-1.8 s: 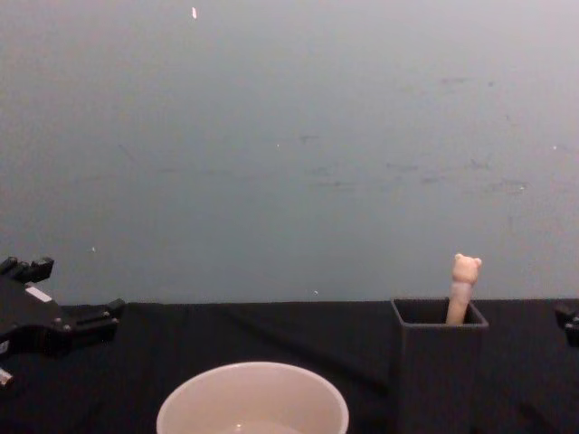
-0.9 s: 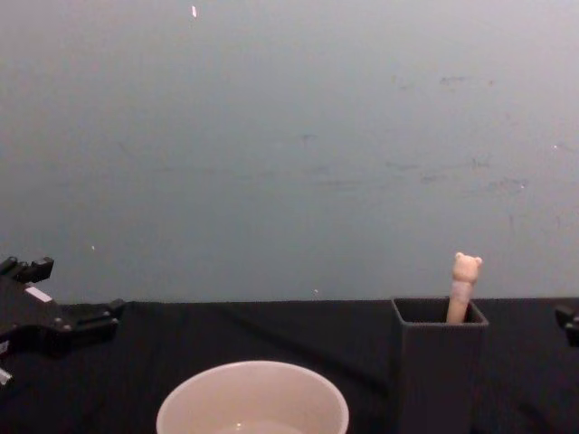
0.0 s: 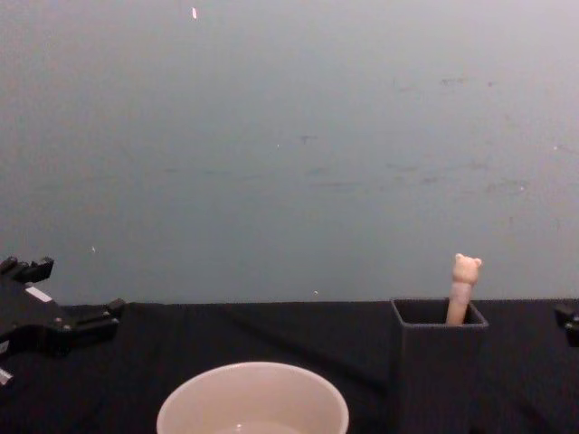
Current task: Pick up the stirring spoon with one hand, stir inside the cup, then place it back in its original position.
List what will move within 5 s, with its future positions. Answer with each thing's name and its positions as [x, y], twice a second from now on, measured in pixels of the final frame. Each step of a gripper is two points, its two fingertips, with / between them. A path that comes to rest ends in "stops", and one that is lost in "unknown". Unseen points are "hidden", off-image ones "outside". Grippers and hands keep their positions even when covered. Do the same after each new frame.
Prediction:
robot's right gripper: [566, 314]/outside [577, 312]/outside [565, 331]/outside [512, 322]/[565, 283] [466, 298]/[519, 269] [442, 289]/[494, 266] [435, 294]/[488, 272] [436, 293]/[488, 272] [438, 291]/[484, 272] [452, 285]/[473, 277] [458, 284]/[470, 279]

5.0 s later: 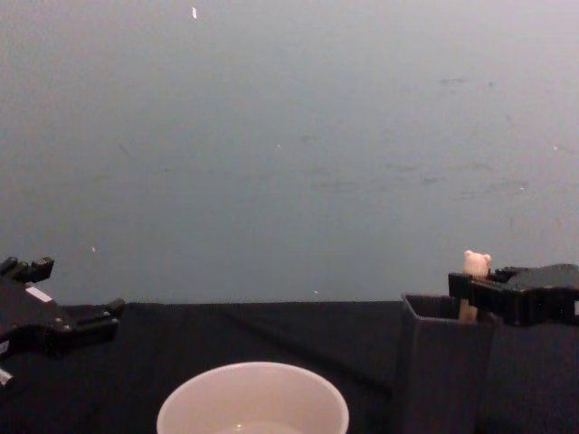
spoon with bear-shaped handle: [460, 344] [458, 331] [456, 309] [461, 231] [462, 175] [429, 170] [376, 203] [326, 249] [287, 302] [252, 354] [228, 368]
robot's right gripper: [458, 284]/[470, 279] [456, 284]/[468, 279] [454, 244]/[465, 240] [464, 164]/[476, 162] [469, 96]/[481, 97] [426, 90]/[438, 91] [367, 117]/[379, 118] [313, 157]/[325, 157] [271, 220]/[285, 216] [231, 278]/[246, 270] [202, 302]/[217, 293]

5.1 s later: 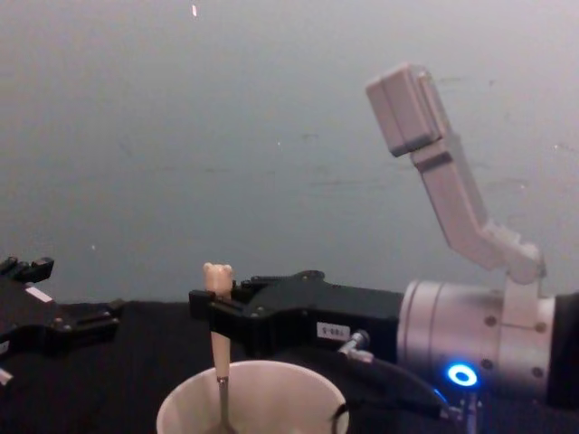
spoon with bear-shaped handle: [223, 371] [252, 348] [280, 352] [280, 375] [245, 375] [221, 365] [251, 356] [281, 354] [257, 387] [227, 373] [261, 354]
robot's right gripper: [200, 301]/[215, 293] [228, 278]/[243, 271] [263, 281]/[276, 273] [266, 292]/[279, 283] [215, 302]/[229, 292] [197, 283]/[212, 275] [232, 268]/[246, 262] [261, 279]/[275, 271] [235, 307]/[249, 298] [205, 297]/[220, 289] [241, 269]/[255, 263]

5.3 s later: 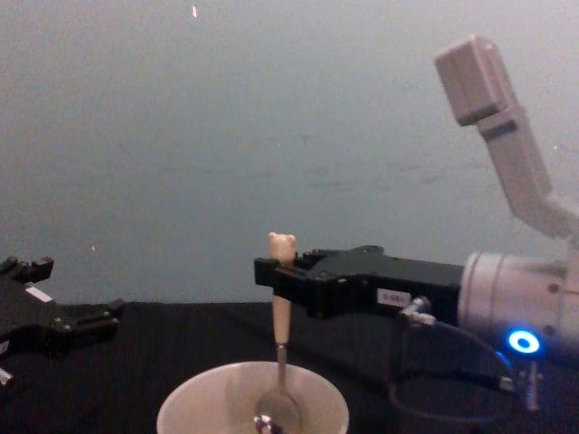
spoon with bear-shaped handle: [281, 342] [290, 380] [250, 388] [234, 365] [263, 347] [286, 354] [279, 360] [277, 358] [298, 292] [349, 216] [416, 175]
robot's right gripper: [264, 269]/[278, 263] [272, 301]/[286, 293] [224, 308]/[238, 299] [208, 283]/[224, 276] [248, 270]/[262, 264] [279, 285]/[293, 279] [263, 283]/[278, 277] [260, 280]/[275, 273] [285, 216]/[300, 213] [350, 133]/[363, 134] [424, 93]/[437, 96]

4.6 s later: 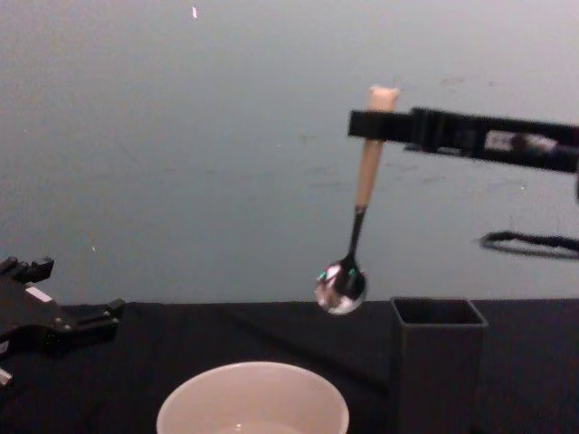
spoon with bear-shaped handle: [361, 202] [430, 168] [451, 193] [451, 230] [445, 281] [443, 311] [444, 334] [445, 341] [446, 343] stops
robot's right gripper: [365, 120]/[378, 122] [436, 93]/[449, 96] [454, 117]/[467, 119] [449, 163]/[462, 165] [443, 214]/[455, 215] [438, 256]/[451, 256] [439, 273]/[451, 273] [438, 280]/[451, 280] [439, 279]/[452, 279] [425, 278]/[459, 277] [417, 260]/[474, 259]

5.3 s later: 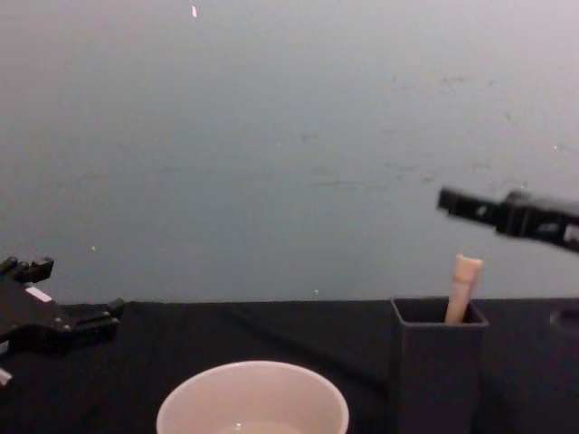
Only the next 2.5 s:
robot's right gripper: [456, 191]/[524, 191] [528, 263]/outside [523, 324]/outside stops

